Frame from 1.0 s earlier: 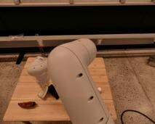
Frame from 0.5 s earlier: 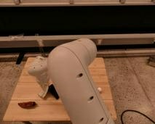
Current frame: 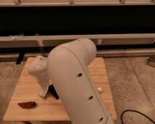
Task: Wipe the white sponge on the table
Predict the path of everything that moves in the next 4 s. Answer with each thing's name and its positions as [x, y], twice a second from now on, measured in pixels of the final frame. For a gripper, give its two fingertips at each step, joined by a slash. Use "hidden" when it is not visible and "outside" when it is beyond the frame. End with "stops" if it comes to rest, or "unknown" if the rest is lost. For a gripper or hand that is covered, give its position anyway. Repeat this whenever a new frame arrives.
white sponge: [43, 94] [44, 94] [44, 93] [45, 93] [45, 92] [46, 92] [46, 92] stops
robot gripper: [42, 96]/[57, 98] [43, 96]/[58, 98] [43, 95]/[58, 98] [44, 95]/[58, 98] [44, 94]/[58, 98] [45, 94]/[58, 98] [45, 94]/[58, 98] stops

